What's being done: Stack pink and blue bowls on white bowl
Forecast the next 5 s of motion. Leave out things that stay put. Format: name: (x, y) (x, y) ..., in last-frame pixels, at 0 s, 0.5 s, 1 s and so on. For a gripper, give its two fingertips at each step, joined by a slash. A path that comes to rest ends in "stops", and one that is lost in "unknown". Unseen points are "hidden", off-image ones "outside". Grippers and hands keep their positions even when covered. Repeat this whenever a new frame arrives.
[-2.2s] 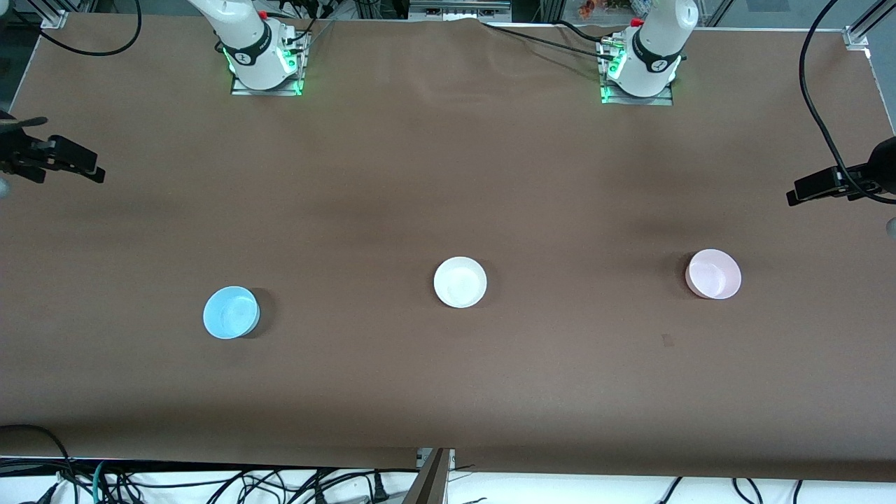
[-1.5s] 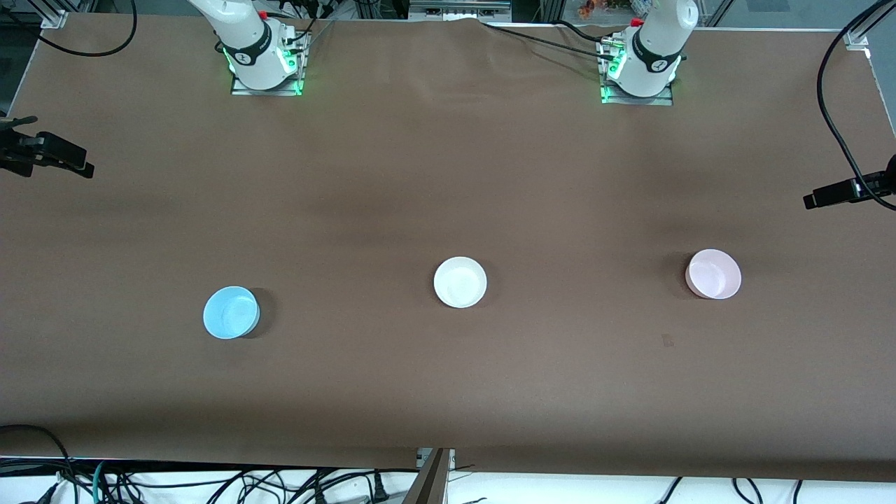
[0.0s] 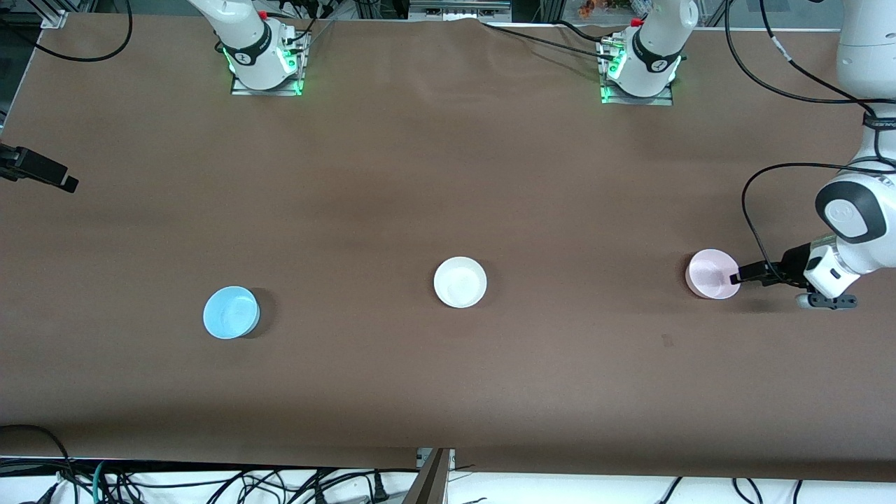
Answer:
pink bowl: (713, 274) (712, 274) (709, 281) (661, 292) (579, 292) (534, 287) (488, 282) (461, 278) stops
robot's left gripper: (734, 281)/(763, 282) (727, 277)/(746, 280) (736, 280)/(736, 280) (685, 301)/(686, 301) (584, 293)/(584, 293) (510, 281)/(510, 281) (486, 276)/(487, 276) (484, 274)/(485, 274) (485, 274)/(486, 274) (480, 277)/(495, 276) (523, 292)/(561, 284)
robot's right gripper: (20, 176)/(73, 187) (22, 177)/(74, 188) (27, 178)/(78, 188) (28, 179)/(79, 189) (28, 179)/(79, 189) (68, 223)/(111, 232) (147, 296)/(182, 305) (176, 313)/(208, 323) (185, 317)/(217, 326) (189, 315)/(222, 323) (196, 310)/(225, 315)

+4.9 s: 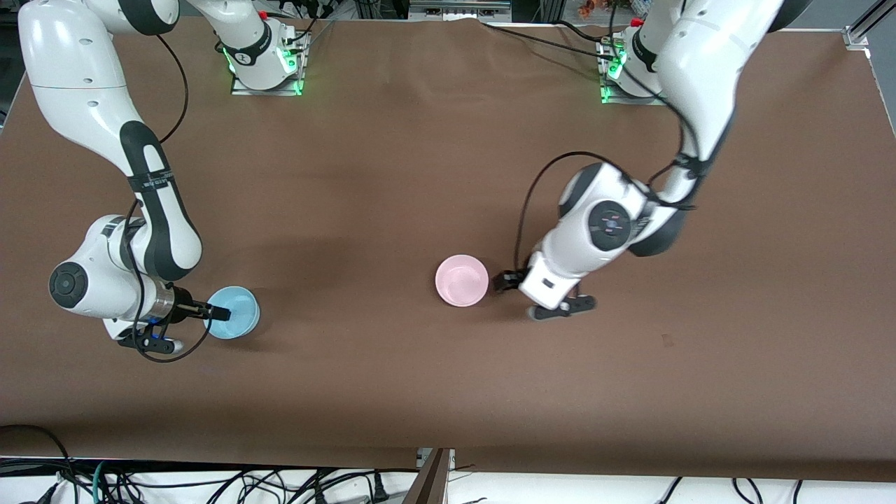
blue bowl: (231, 312) (231, 312) (235, 321) (283, 317) (355, 308) (428, 300) (443, 298) (454, 294) (463, 291) stops
robot's left gripper: (500, 288)/(535, 282) (648, 287)/(691, 274) (768, 237)/(820, 225) (783, 221)/(835, 208) stops
robot's right gripper: (195, 310)/(225, 316) (206, 313)/(218, 315) (206, 319)/(207, 320) (255, 317)/(255, 317) (327, 306)/(328, 306) (407, 288)/(407, 289) (423, 285)/(424, 286) (435, 283)/(436, 283) (443, 278)/(444, 279) stops

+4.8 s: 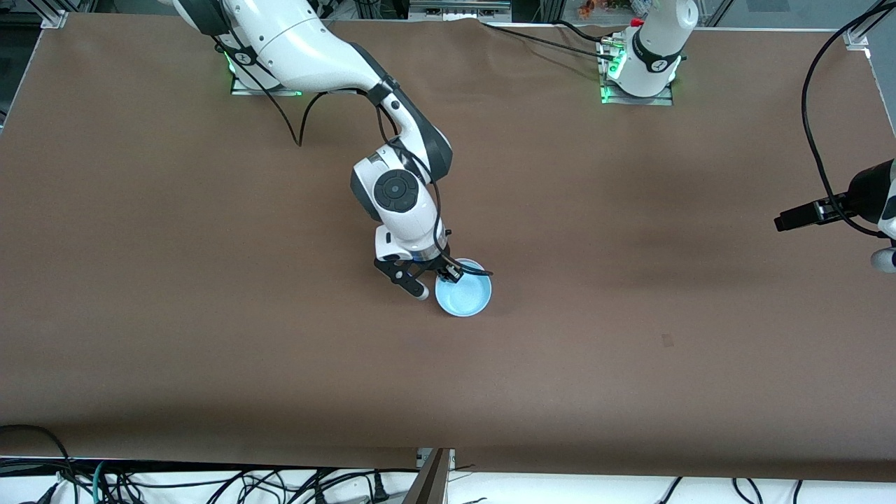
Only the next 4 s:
robot's right gripper: (444, 278)/(444, 279) (445, 275)/(446, 275) (440, 270)/(449, 277) (431, 270)/(448, 283) (370, 277)/(389, 294) (199, 249)/(226, 266) (32, 209)/(72, 220) (29, 196)/(70, 208) (59, 165)/(106, 174)

